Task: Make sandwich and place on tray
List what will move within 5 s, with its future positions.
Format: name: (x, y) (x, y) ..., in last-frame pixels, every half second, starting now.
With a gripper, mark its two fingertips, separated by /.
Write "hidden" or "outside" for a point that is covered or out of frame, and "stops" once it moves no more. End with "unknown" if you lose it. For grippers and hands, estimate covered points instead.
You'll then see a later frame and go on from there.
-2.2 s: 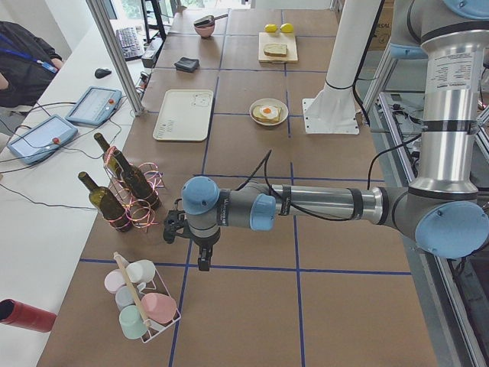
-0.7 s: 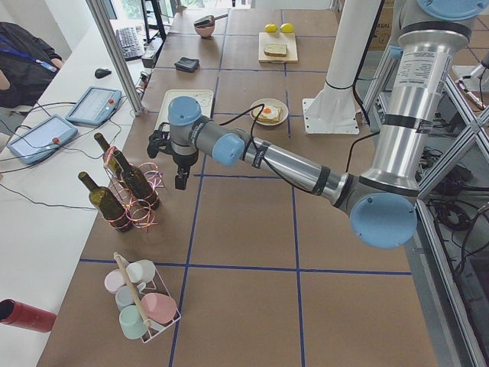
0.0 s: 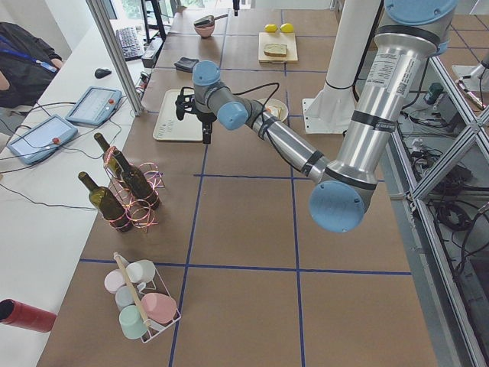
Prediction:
plain bread slice: (275, 50) (275, 50) (275, 50) (275, 50) (275, 50) (275, 50) (275, 50) (275, 50) (274, 50) (264, 56) (253, 62)
robot's left gripper: (207, 143)/(209, 124) (217, 129)/(216, 110) (222, 126)/(221, 108) stops
robot's right gripper: (238, 16)/(240, 10) (248, 28)/(250, 22) (263, 36)/(264, 31) (271, 40)/(272, 35) (275, 47)/(275, 40) (276, 48)/(276, 43) (276, 48)/(276, 46) (276, 47)/(276, 47) (274, 46)/(274, 45) (268, 45)/(268, 45) (253, 53)/(253, 54)

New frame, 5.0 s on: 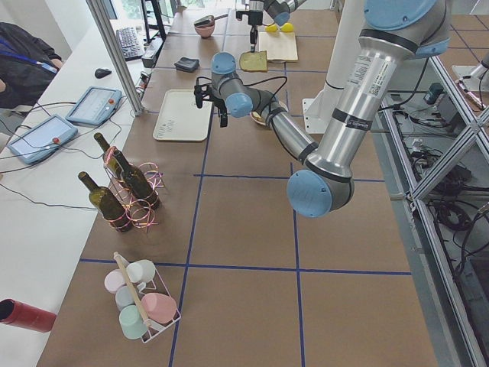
plain bread slice: (253, 61) (261, 79) (268, 96) hidden hidden hidden hidden (267, 109) stops
robot's left gripper: (222, 126)/(220, 109) (222, 128)/(220, 111) (222, 130)/(220, 112) (222, 131)/(220, 113) (221, 132)/(219, 114) (232, 128)/(230, 112) (248, 126)/(246, 111) (260, 128)/(258, 117) (265, 128)/(264, 121) (267, 128)/(266, 123) (269, 127)/(268, 124)
robot's right gripper: (254, 53)/(254, 53) (256, 74)/(256, 74) (266, 90)/(266, 90) (267, 99)/(267, 99) (264, 97)/(264, 97) (251, 83)/(255, 81) (249, 73)/(252, 67) (247, 65)/(249, 57) (244, 59)/(246, 53) stops

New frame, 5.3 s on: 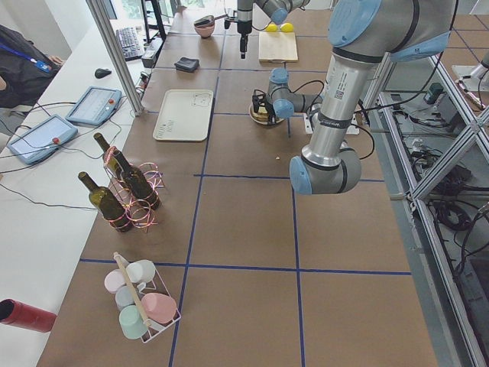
plain bread slice: (267, 109) (264, 104) (256, 96) (241, 90) (215, 92) (193, 99) (180, 104) stops
white plate with egg toast: (268, 112) (265, 107) (257, 99) (242, 93) (216, 96) (194, 103) (181, 108) stops
robot's left gripper: (269, 126)/(269, 125) (270, 121)/(270, 120) (264, 111)/(264, 110) (251, 104)/(251, 104) (227, 104)/(227, 103) (205, 109)/(204, 108) (196, 118)/(195, 117) (197, 119)/(195, 117) (203, 125)/(195, 114) (213, 130)/(205, 114) (219, 139)/(217, 122)
robot's right gripper: (244, 59)/(246, 52) (243, 58)/(245, 51) (240, 51)/(242, 44) (240, 39)/(240, 30) (241, 28)/(239, 20) (243, 25)/(241, 17) (242, 24)/(241, 16) (242, 24)/(240, 16) (242, 23)/(240, 16) (243, 21)/(241, 13) (245, 13)/(243, 5)

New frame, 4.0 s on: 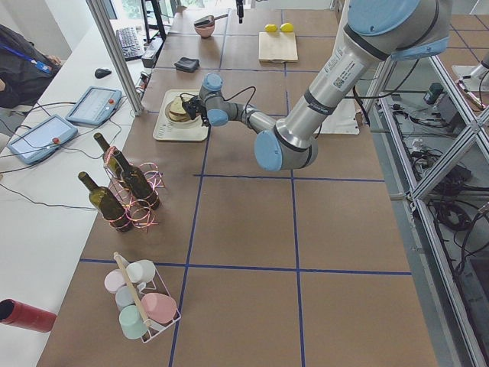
robot's left gripper: (203, 125)/(195, 114) (213, 130)/(206, 114) (219, 139)/(217, 122) (208, 165)/(211, 147) (194, 213)/(203, 192) (207, 257)/(214, 231) (214, 264)/(219, 237) stops
robot's right gripper: (242, 23)/(240, 16) (243, 21)/(241, 13) (245, 13)/(243, 5) (248, 5)/outside stops

